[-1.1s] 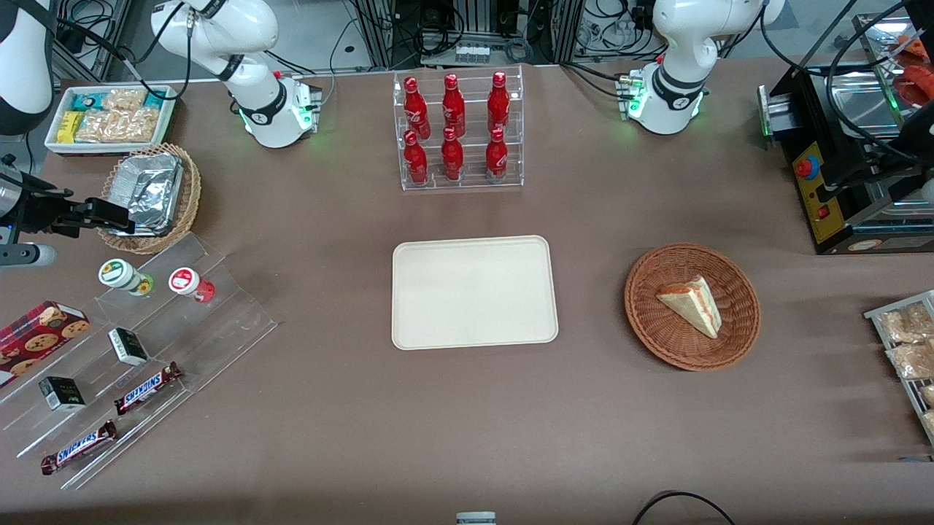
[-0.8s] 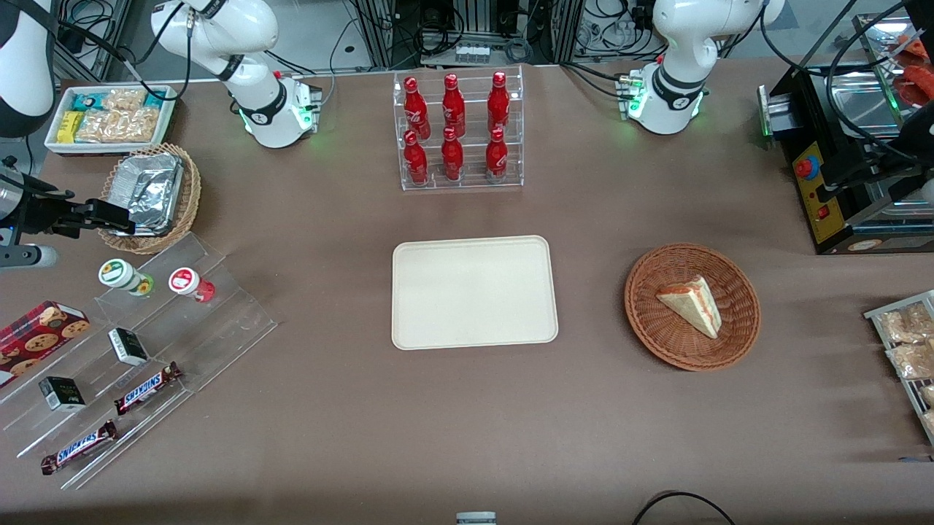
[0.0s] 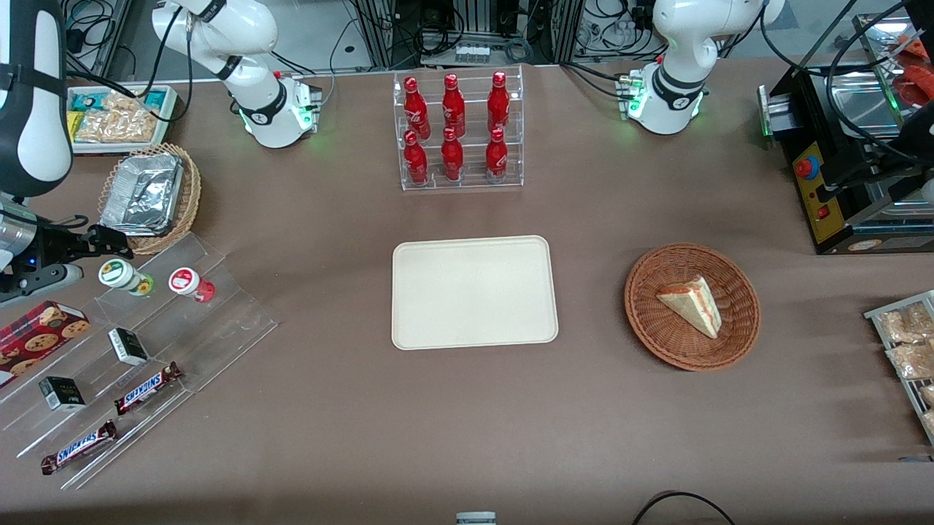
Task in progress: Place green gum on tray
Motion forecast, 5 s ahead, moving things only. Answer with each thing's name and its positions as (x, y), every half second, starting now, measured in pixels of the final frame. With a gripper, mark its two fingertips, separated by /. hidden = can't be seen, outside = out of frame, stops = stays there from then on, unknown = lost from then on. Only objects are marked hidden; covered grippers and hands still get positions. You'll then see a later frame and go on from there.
green gum bottle: (126, 277) (126, 277) (126, 277) (125, 277) (132, 278) (183, 275) (238, 274) hidden hidden hidden hidden
gripper: (84, 273)/(130, 256) (83, 286)/(123, 257) (94, 288)/(132, 259) (113, 289)/(139, 268) (110, 287)/(134, 270) (164, 282)/(188, 266) (276, 273)/(302, 263) (370, 276)/(396, 271) (436, 273)/(460, 272) (457, 278)/(479, 277) (449, 283)/(482, 281)

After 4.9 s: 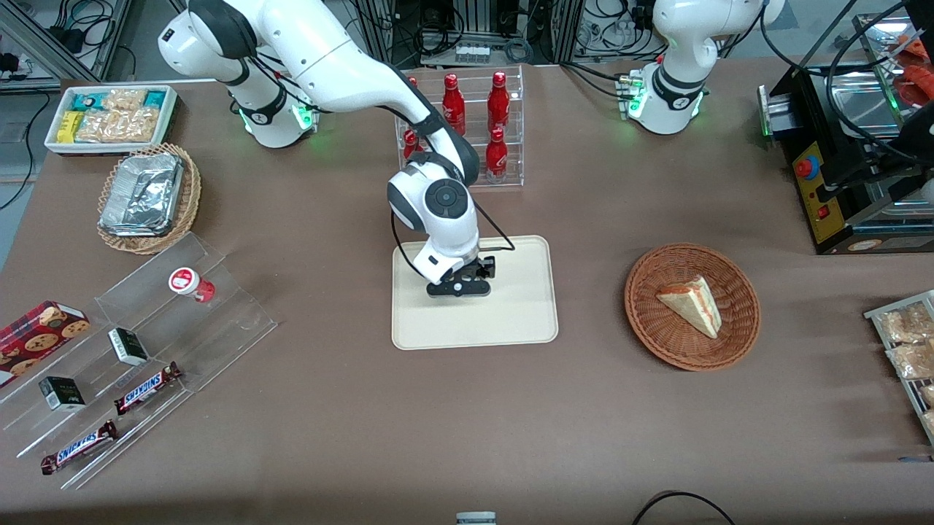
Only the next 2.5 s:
gripper: (451, 282)/(481, 281) (446, 284)/(484, 282) (438, 279)/(478, 276) (378, 275)/(421, 266) (323, 287)/(367, 272) (231, 286)/(276, 273)

